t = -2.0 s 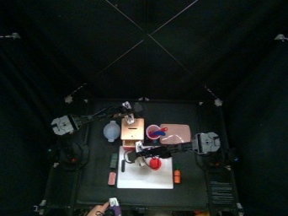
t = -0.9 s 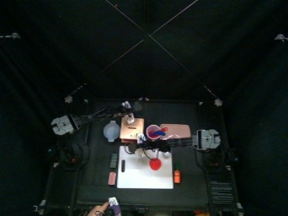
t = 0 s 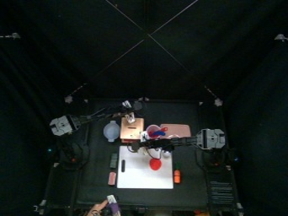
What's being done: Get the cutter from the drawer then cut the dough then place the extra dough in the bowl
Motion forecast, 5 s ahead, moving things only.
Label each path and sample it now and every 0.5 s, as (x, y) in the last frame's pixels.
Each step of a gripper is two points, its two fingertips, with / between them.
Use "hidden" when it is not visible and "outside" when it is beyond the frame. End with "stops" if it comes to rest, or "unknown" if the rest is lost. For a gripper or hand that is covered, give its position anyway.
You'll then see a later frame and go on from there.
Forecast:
left gripper: (136, 116)/(137, 117) (136, 109)/(137, 110) (146, 120)/(146, 121) (146, 136)/(146, 138) (145, 141)/(145, 142) stops
right gripper: (136, 143)/(136, 145) (143, 152)/(143, 154) (156, 150)/(156, 151) (163, 149)/(163, 151) (165, 147)/(165, 153) (165, 147)/(165, 155) (164, 148)/(165, 156) (165, 150)/(166, 157) (164, 153)/(165, 157) (162, 155)/(162, 158) (157, 158)/(158, 161)

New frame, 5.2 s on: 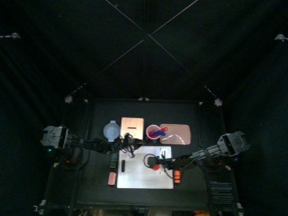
left gripper: (144, 142)/(144, 144) (144, 142)/(144, 144) (144, 142)/(144, 144) (144, 142)/(144, 144) (144, 145)/(145, 148) (146, 150)/(146, 155) (148, 156)/(148, 163) (150, 158)/(150, 166) (151, 159)/(151, 167) stops
right gripper: (156, 160)/(156, 163) (156, 160)/(156, 163) (156, 158)/(156, 165) (159, 156)/(160, 162) (160, 156)/(161, 162) (160, 156)/(161, 163) (160, 157)/(161, 164) (159, 159)/(159, 166) stops

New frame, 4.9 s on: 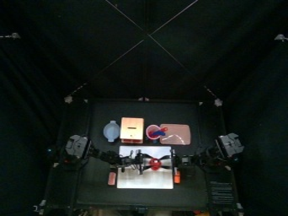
left gripper: (153, 158)/(153, 166) (154, 159)/(154, 167) (154, 158)/(154, 166) (154, 158)/(154, 166) (155, 159)/(155, 164) (154, 160)/(154, 163) (154, 161)/(154, 162) (154, 161)/(154, 163) (154, 162)/(154, 163) (153, 163)/(153, 164) (153, 164)/(153, 166)

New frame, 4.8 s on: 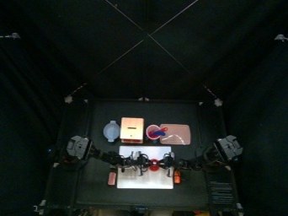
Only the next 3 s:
right gripper: (156, 163)/(156, 164) (157, 167)/(157, 168) stops

